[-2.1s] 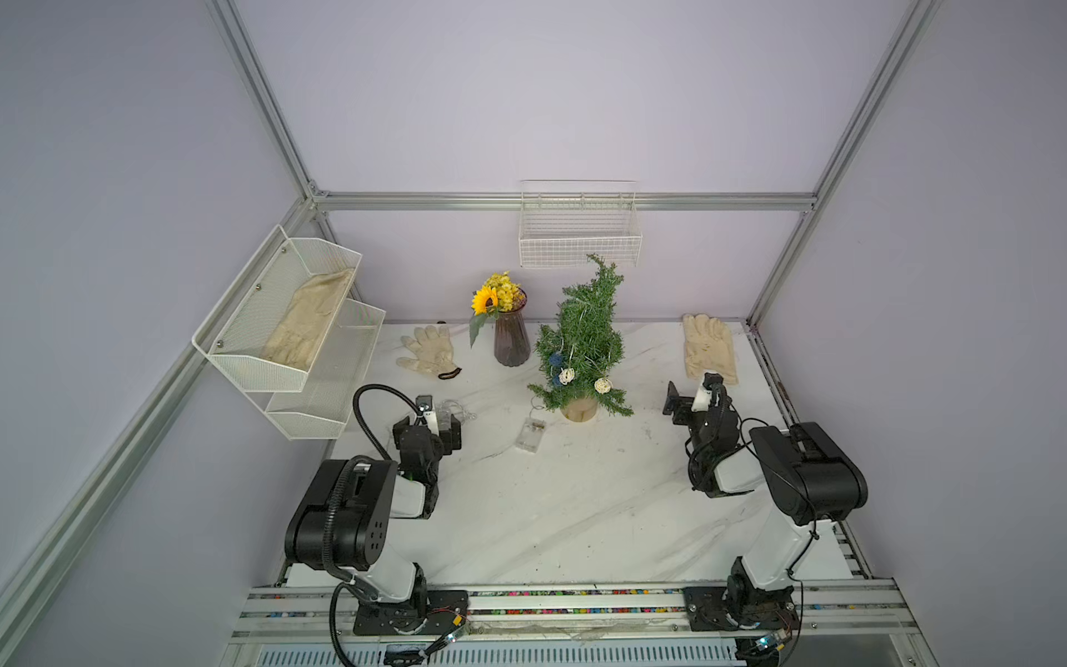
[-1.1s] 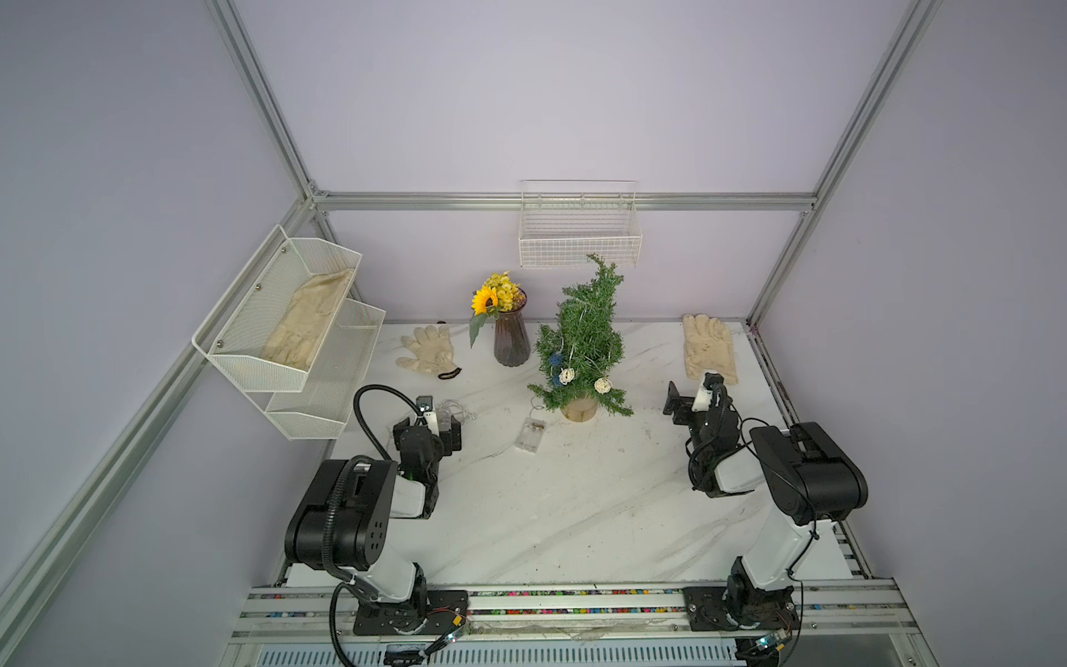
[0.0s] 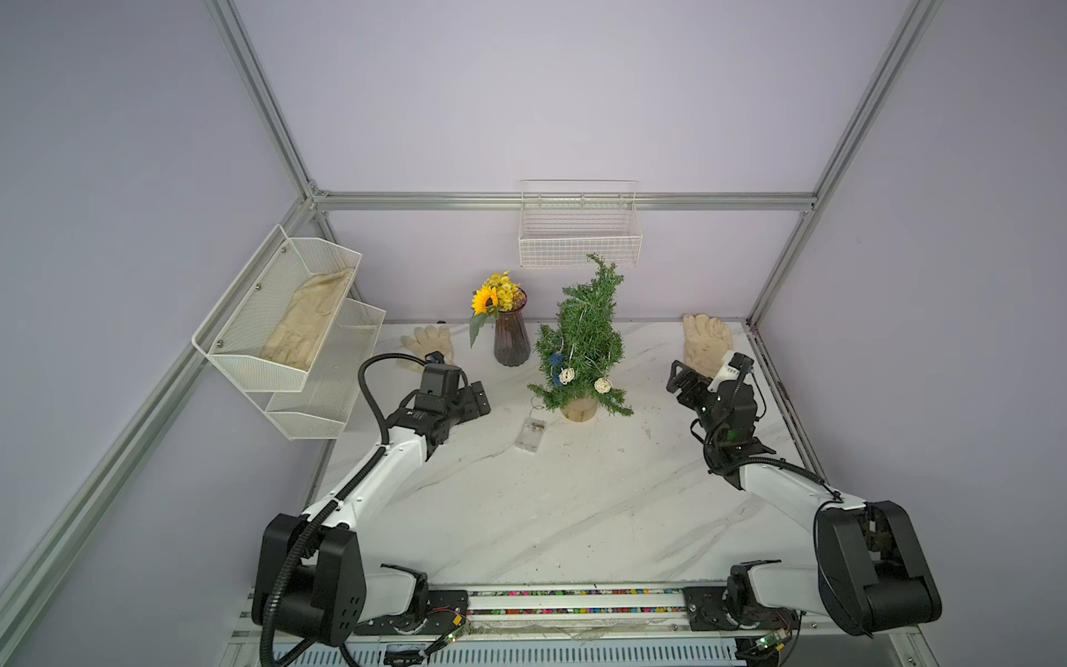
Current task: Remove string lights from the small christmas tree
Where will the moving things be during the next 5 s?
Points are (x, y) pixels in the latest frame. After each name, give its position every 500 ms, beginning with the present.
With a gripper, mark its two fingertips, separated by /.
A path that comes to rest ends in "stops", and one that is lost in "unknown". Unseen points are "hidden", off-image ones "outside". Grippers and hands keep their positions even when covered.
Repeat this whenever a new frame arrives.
robot's left gripper: (445, 407)/(482, 395) (503, 372)/(534, 371) (541, 355)/(562, 363) (557, 368)/(573, 375) (560, 360)/(576, 367) (562, 359)/(574, 364) (566, 359)/(568, 360) (564, 346)/(565, 346) (623, 348)/(623, 348) (630, 376)/(631, 377) (631, 371)/(632, 372)
robot's right gripper: (676, 362)/(706, 378) (643, 382)/(668, 391) (640, 390)/(661, 400) (641, 390)/(659, 399) (641, 391)/(658, 399) (642, 391)/(657, 398) (643, 391)/(656, 398) (644, 389)/(658, 396) (670, 338)/(686, 348) (635, 316)/(647, 325) (613, 338)/(622, 351)

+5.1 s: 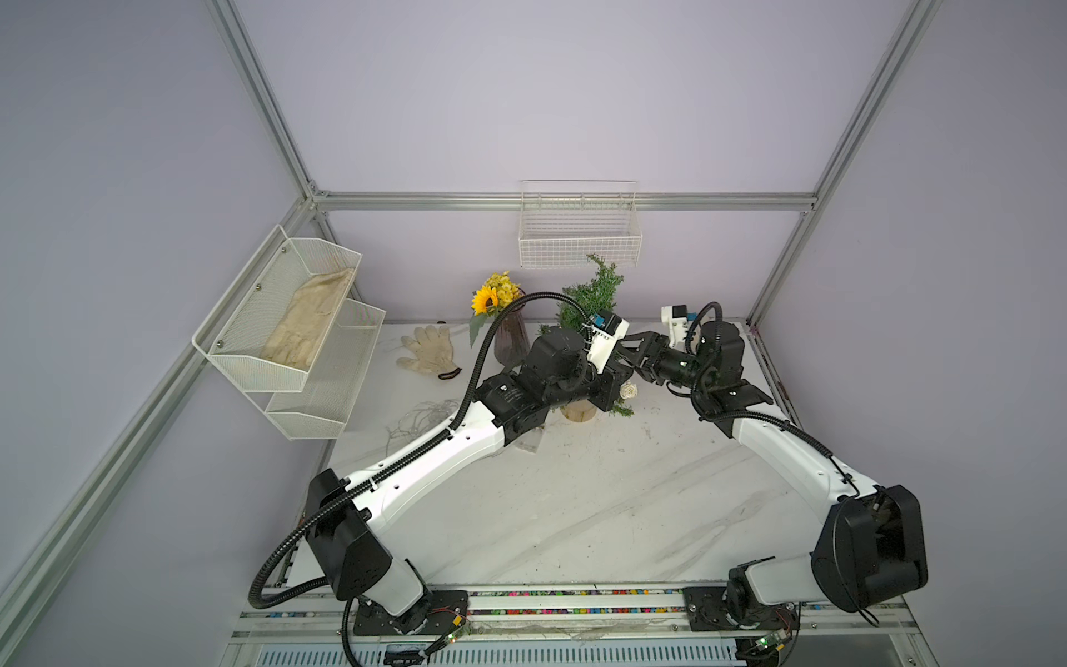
string lights with rattan balls: (575, 389) (575, 386) (574, 381) (575, 369) (576, 369) (576, 369) (576, 368) (575, 365) (571, 361) (564, 356) (562, 355)
robot's left gripper: (632, 371)/(632, 372) (632, 370)/(633, 370) (629, 330)/(629, 330) (637, 285)/(637, 286) (643, 284)/(644, 285) (645, 285)/(646, 285) (645, 285)/(646, 286) (637, 271)/(638, 272) (620, 254)/(621, 254) (576, 252)/(576, 252) (563, 254)/(565, 255)
robot's right gripper: (613, 340)/(620, 351) (617, 336)/(617, 337) (643, 282)/(643, 283) (645, 241)/(646, 243) (645, 295)/(656, 302) (637, 310)/(648, 311) (637, 285)/(639, 285) (631, 256)/(631, 256) (607, 225)/(608, 225) (588, 224)/(589, 224) (587, 225)/(588, 225)

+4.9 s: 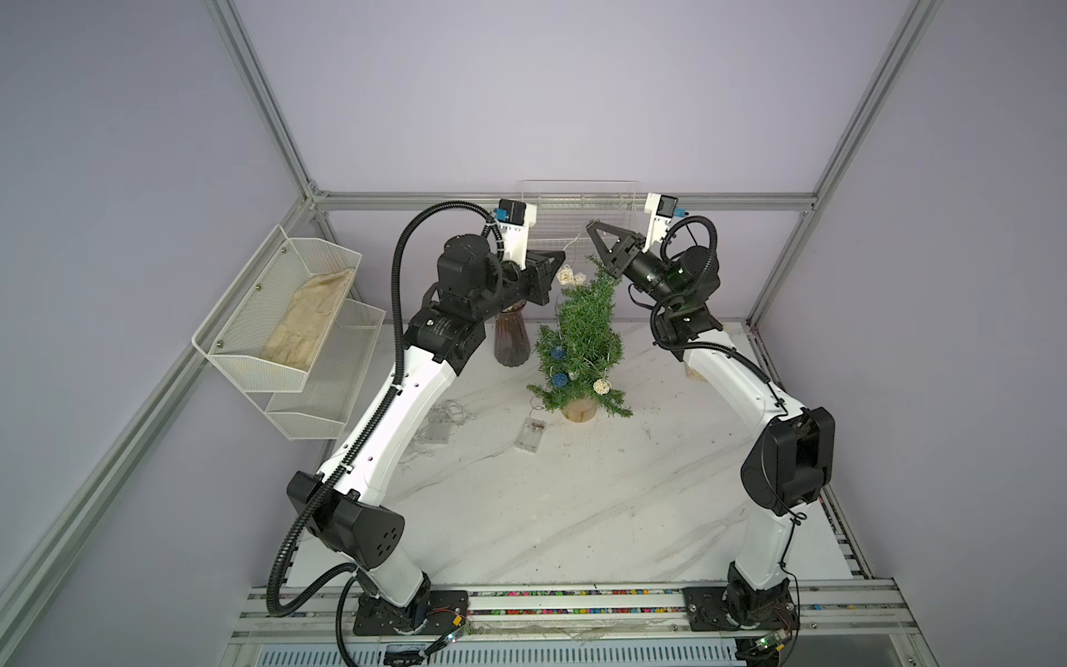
robot's left gripper: (563, 255)/(564, 255) (570, 278)/(577, 280) (542, 265)/(560, 270) (538, 245)/(559, 263) (553, 265)/(571, 276) (543, 259)/(564, 273) (546, 252)/(563, 268) (556, 245)/(571, 261) (568, 249)/(582, 262) (574, 245)/(582, 253) (579, 253)/(581, 256)

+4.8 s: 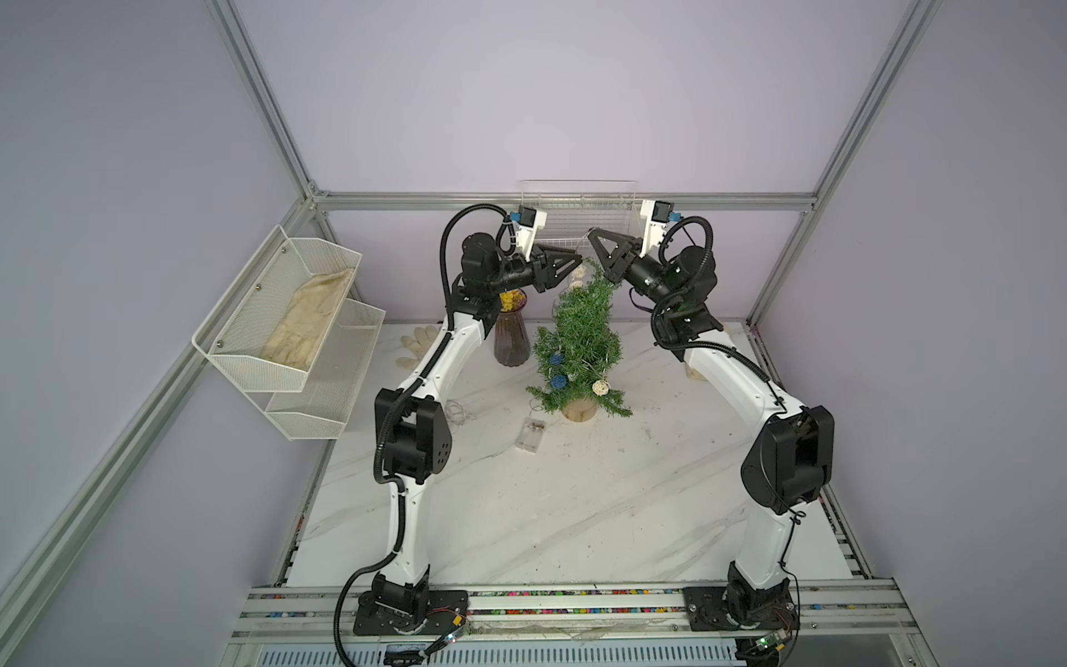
string lights with rattan balls: (563, 355) (563, 354) (563, 347) (557, 340) (554, 349) (552, 354) (552, 364) (571, 378) (585, 389) stops
robot's left gripper: (577, 252)/(582, 257) (581, 250)/(581, 250) (577, 242)/(577, 242) (556, 239)/(557, 239) (550, 263)/(550, 263) (538, 280)/(539, 280) (541, 288)/(542, 289) (621, 338)/(622, 338) (631, 341)/(631, 341) stops
robot's right gripper: (587, 233)/(588, 233) (590, 234)/(591, 234) (592, 246)/(605, 244) (623, 247)/(637, 248) (624, 253)/(636, 255) (628, 257)/(640, 262) (634, 290)/(647, 298) (631, 354)/(641, 364) (604, 388)/(609, 398) (591, 388)/(593, 399) (601, 387)/(602, 387)

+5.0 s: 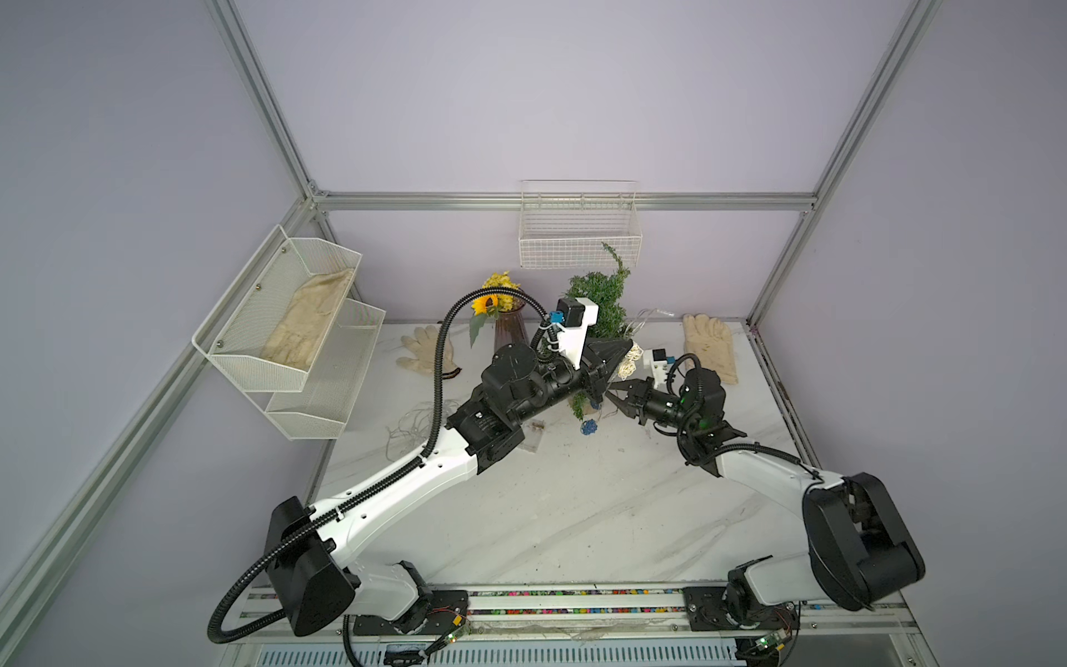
string lights with rattan balls: (585, 389) (600, 375) (600, 345) (585, 333) (585, 333) (586, 335) (592, 340) (596, 337) (596, 331) (592, 321) (583, 306)
robot's left gripper: (631, 342)/(632, 342) (649, 342)/(650, 342) (651, 292)/(652, 292) (623, 275)/(624, 276) (606, 268)/(606, 268) (626, 275)/(627, 275) (634, 277)/(635, 277) (647, 282)/(648, 282) (647, 258)/(648, 258) (633, 244)/(634, 245) (588, 211)/(589, 211)
robot's right gripper: (602, 387)/(602, 387) (665, 314)/(665, 315) (661, 241)/(662, 242) (623, 202)/(624, 203) (613, 207)/(613, 207) (634, 213)/(635, 214) (634, 231)/(635, 232) (653, 219)/(653, 219) (660, 210)/(660, 210) (658, 201)/(658, 202) (625, 197)/(625, 197)

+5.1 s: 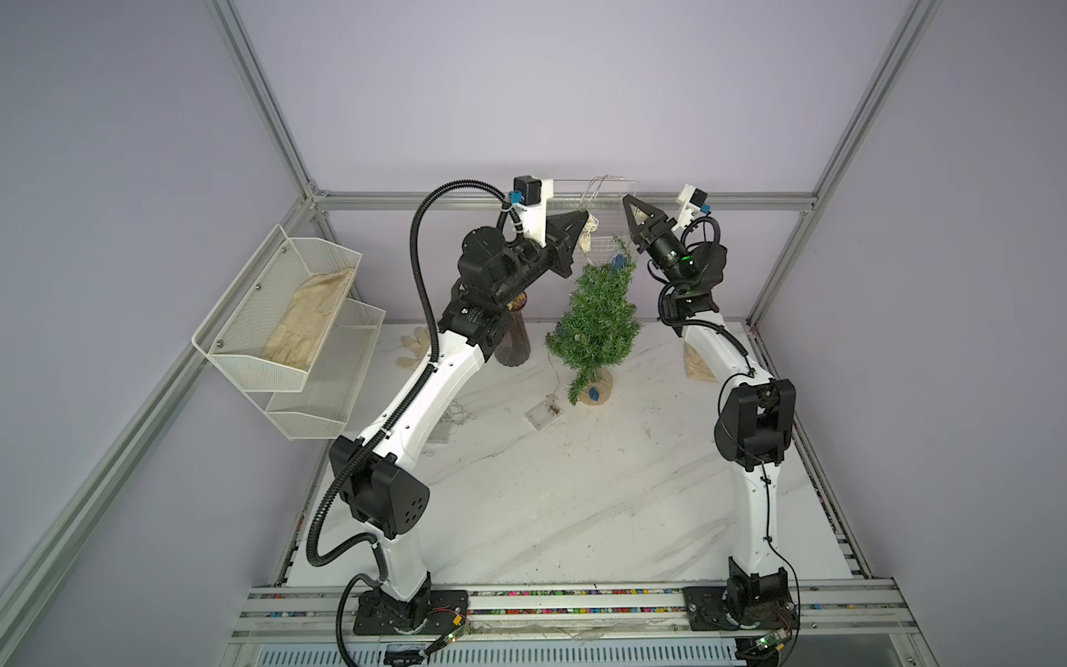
string lights with rattan balls: (582, 303) (575, 300) (579, 308) (577, 317) (577, 324) (577, 327) (579, 328) (580, 328) (582, 328) (582, 328) (583, 337)
robot's left gripper: (587, 213)/(587, 214) (562, 210)/(563, 210) (570, 227)/(570, 227) (561, 248)/(562, 248) (556, 262)/(557, 262) (556, 273)/(557, 273) (554, 288)/(555, 288) (553, 293)/(553, 293) (554, 281)/(554, 281) (553, 277)/(558, 279) (522, 311)/(550, 316)
robot's right gripper: (625, 197)/(625, 198) (616, 216)/(616, 217) (629, 216)/(626, 226) (638, 231)/(639, 243) (645, 251)/(654, 264) (644, 264)/(655, 277) (649, 256)/(664, 274) (649, 265)/(664, 284) (654, 262)/(669, 284) (650, 277)/(664, 299) (642, 317)/(658, 338)

